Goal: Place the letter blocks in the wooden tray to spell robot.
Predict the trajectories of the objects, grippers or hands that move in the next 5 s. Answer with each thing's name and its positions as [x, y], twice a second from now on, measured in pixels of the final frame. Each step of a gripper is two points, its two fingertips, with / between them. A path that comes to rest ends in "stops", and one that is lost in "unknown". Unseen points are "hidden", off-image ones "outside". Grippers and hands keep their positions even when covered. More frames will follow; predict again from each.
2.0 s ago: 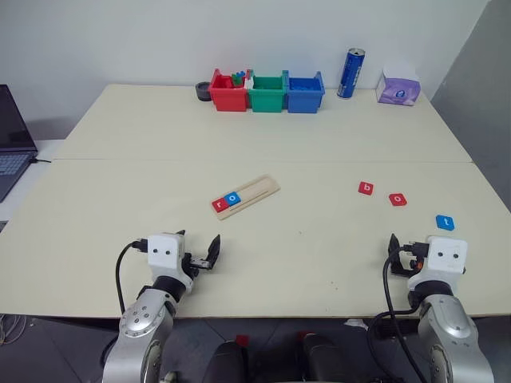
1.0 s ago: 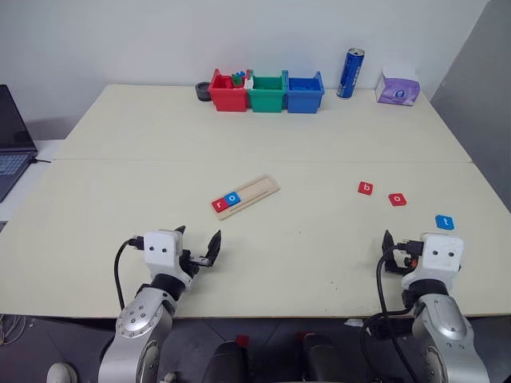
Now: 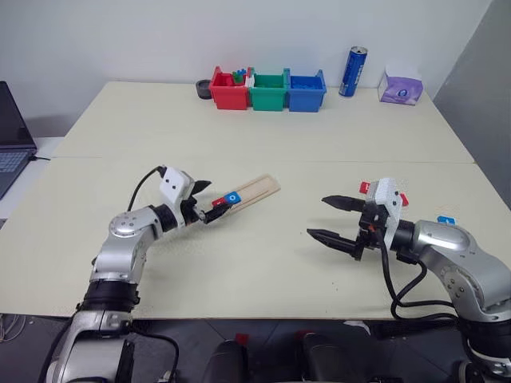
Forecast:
wooden tray: [245, 197] [245, 197] [247, 196] [248, 196] [249, 195] [268, 232] [273, 243] [275, 247] [275, 251] stops
red letter r block: [220, 205] [220, 205] [223, 205] [224, 205] [224, 203] [238, 234] [242, 243] [244, 245] stops
blue letter o block: [232, 199] [232, 199] [235, 199] [236, 199] [238, 196] [257, 231] [262, 241] [264, 245] stops
left gripper: [212, 182]/[233, 203] [217, 190]/[235, 208] [226, 193]/[240, 215] [229, 191]/[244, 214] [229, 191]/[243, 210] [249, 221]/[255, 249] [255, 230]/[258, 259] [258, 233]/[259, 263] [258, 230]/[258, 260] [259, 217]/[258, 249] [259, 204]/[258, 238]
right gripper: [307, 230]/[321, 199] [303, 227]/[319, 198] [302, 227]/[318, 199] [300, 227]/[318, 198] [301, 226]/[318, 195] [314, 247]/[329, 214] [317, 255]/[330, 220] [318, 260]/[330, 224] [318, 260]/[331, 225] [320, 253]/[335, 220] [321, 247]/[339, 216]

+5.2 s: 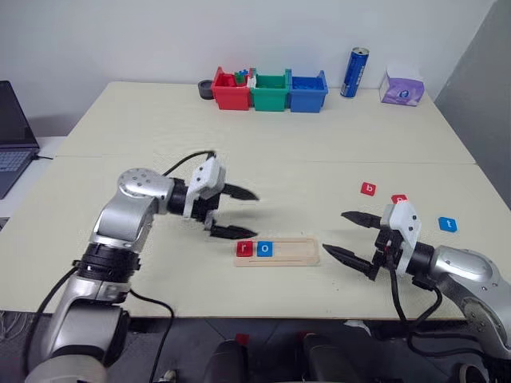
red letter b block: [366, 188] [366, 188] [366, 188] [365, 189] [356, 205] [344, 232] [344, 241] [345, 250] stops
left gripper: [259, 199]/[258, 234] [297, 178]/[313, 211] [304, 180]/[323, 209] [302, 180]/[321, 209] [296, 192]/[312, 225] [288, 213]/[299, 250] [287, 218]/[296, 256] [285, 222]/[294, 261] [286, 223]/[294, 262] [288, 223]/[295, 262] [290, 224]/[294, 265]
right gripper: [322, 244]/[340, 214] [347, 198]/[378, 188] [351, 189]/[384, 188] [351, 190]/[378, 190] [347, 206]/[365, 205] [335, 234]/[352, 232] [335, 243]/[353, 241] [336, 253]/[354, 250] [332, 246]/[362, 241] [340, 249]/[363, 232] [349, 264]/[356, 231]

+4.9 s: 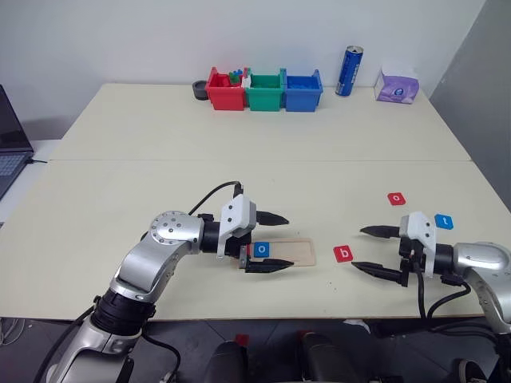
red letter b block: [344, 254] [344, 254] [344, 254] [327, 247] [327, 247] [327, 247] [327, 247] [328, 245] [319, 235] [293, 239] [284, 248]
left gripper: [290, 222]/[295, 263] [291, 229]/[294, 271] [291, 230]/[292, 272] [292, 229]/[293, 271] [291, 229]/[292, 271] [291, 229]/[292, 270] [291, 228]/[292, 270] [288, 227]/[288, 269] [270, 228]/[267, 269] [254, 229]/[253, 269] [252, 229]/[251, 269]
right gripper: [350, 263]/[359, 230] [343, 267]/[346, 237] [338, 264]/[339, 243] [339, 254]/[339, 251] [337, 262]/[338, 239] [329, 262]/[331, 233] [324, 259]/[326, 234] [325, 253]/[326, 237] [316, 244]/[317, 227] [291, 248]/[292, 230] [282, 257]/[282, 239]

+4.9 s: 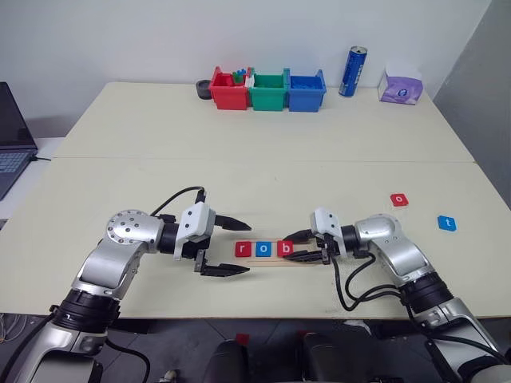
red letter o block: [398, 199] [398, 199] [398, 199] [398, 199] hidden [398, 199] [398, 199] [398, 199] [399, 203] [360, 241] [356, 245]
left gripper: [252, 229]/[251, 269] [253, 228]/[252, 268] [253, 228]/[252, 268] [257, 228]/[255, 268] [303, 204]/[310, 243] [327, 195]/[338, 233] [329, 195]/[339, 232] [322, 199]/[331, 235] [320, 198]/[330, 234] [293, 226]/[296, 266] [295, 225]/[297, 266]
right gripper: [283, 257]/[283, 239] [279, 256]/[279, 239] [280, 263]/[279, 234] [287, 254]/[286, 219] [329, 235]/[344, 207] [375, 198]/[405, 187] [388, 195]/[418, 190] [382, 199]/[414, 195] [390, 203]/[408, 203] [351, 243]/[369, 241] [351, 237]/[369, 227]

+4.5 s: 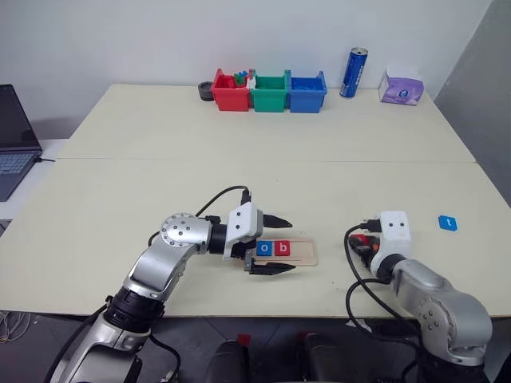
red letter o block: [360, 241] [356, 245] [352, 248] [350, 251] [350, 251] [350, 251] [338, 246] [311, 242] [302, 244] [300, 249] [300, 249]
left gripper: [293, 226]/[296, 266] [295, 225]/[297, 266] [297, 225]/[299, 266] [301, 224]/[301, 265] [303, 225]/[301, 267] [304, 227]/[302, 268] [294, 226]/[291, 267] [267, 227]/[264, 267] stops
right gripper: [351, 243]/[369, 241] [351, 237]/[369, 227] [350, 232]/[368, 213] [349, 246]/[362, 217] [348, 256]/[356, 227] [347, 264]/[351, 234] [334, 254]/[337, 238] [308, 252]/[310, 234] [299, 253]/[300, 235] [297, 257]/[297, 240] [296, 258]/[297, 240]

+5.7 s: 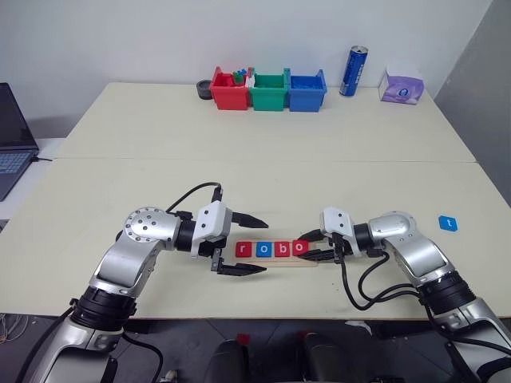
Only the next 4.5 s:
red letter o block: [300, 247] [299, 249] [299, 249] [299, 249] [297, 249] [293, 249] [293, 249] [291, 249] stops
right gripper: [297, 256]/[298, 239] [307, 250]/[308, 226] [310, 246]/[311, 228] [308, 249]/[308, 241] [304, 249]/[304, 247] [300, 247]/[300, 245] [300, 248]/[300, 246] [298, 250]/[298, 248] [300, 249]/[300, 247] [315, 243]/[315, 240]

